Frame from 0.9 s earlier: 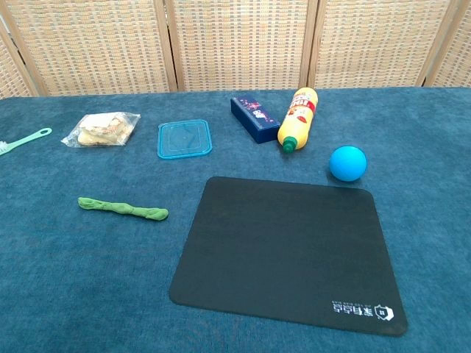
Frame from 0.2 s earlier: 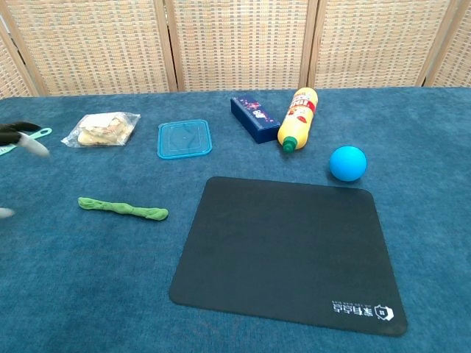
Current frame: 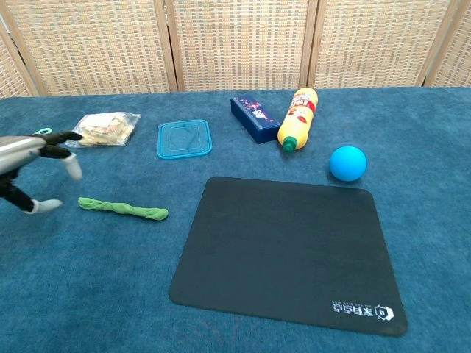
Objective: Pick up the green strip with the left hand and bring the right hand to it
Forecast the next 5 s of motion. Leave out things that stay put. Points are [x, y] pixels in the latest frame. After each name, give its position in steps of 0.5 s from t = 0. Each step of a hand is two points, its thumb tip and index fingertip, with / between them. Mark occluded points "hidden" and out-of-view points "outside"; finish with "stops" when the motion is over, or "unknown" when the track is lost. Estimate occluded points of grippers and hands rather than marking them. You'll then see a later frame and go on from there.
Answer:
green strip: [123, 209] [123, 209] [123, 209] [121, 210] [119, 207] [120, 189] [144, 141] [208, 113] [263, 120] [286, 128] [294, 134]
left robot hand: [60, 203]/[78, 178] [88, 207]/[99, 192] [93, 208]/[101, 197] [93, 210]/[99, 200] [92, 208]/[94, 198] [90, 194]/[91, 184] [113, 167]/[113, 156] [174, 154]/[171, 143] [223, 159]/[220, 147] [244, 164]/[240, 153] [252, 168]/[248, 157]
right robot hand: outside outside outside outside outside outside outside [470, 99]/[425, 33] [424, 113]/[373, 46] [365, 138]/[320, 90] [345, 142]/[304, 99]

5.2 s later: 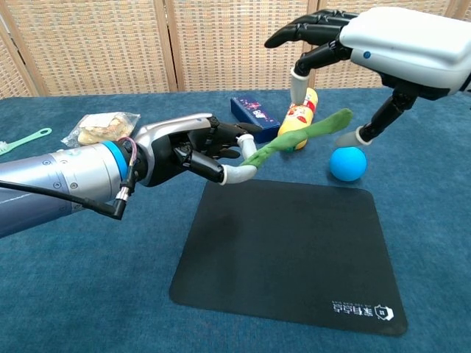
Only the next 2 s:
green strip: [297, 136] [297, 133] [296, 127] [296, 126] [297, 123]
right robot hand: [337, 143]/[297, 103] [319, 132]/[293, 101] [313, 123]/[297, 107] [313, 119]/[300, 110] [316, 112]/[304, 106]

